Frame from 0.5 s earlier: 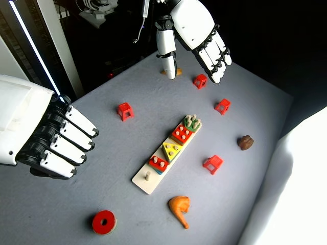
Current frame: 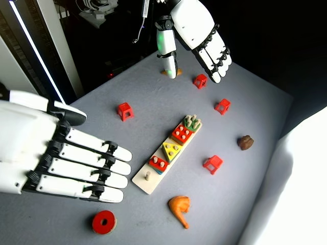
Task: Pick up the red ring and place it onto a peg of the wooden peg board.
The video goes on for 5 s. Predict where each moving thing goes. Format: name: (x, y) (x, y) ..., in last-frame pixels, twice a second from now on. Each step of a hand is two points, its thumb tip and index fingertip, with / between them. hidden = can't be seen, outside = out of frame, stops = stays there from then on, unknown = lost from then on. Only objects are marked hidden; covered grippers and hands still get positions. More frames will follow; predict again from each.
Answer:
left robot hand: (84, 118)/(130, 156) (89, 160)/(138, 183) (94, 201)/(146, 209) (92, 213)/(140, 221) (92, 219)/(134, 225) (93, 221)/(123, 226) (99, 216)/(122, 218) (125, 192)/(148, 193) (135, 175)/(159, 175) (135, 174)/(158, 173) (135, 173)/(158, 171)

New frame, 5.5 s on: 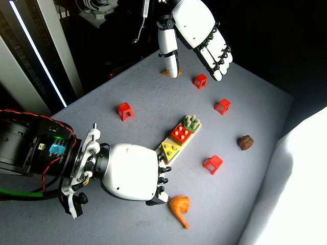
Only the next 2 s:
left robot hand: (134, 173)/(157, 171) (134, 178)/(158, 176) (125, 172)/(164, 175) (96, 165)/(143, 177) (67, 163)/(117, 177)

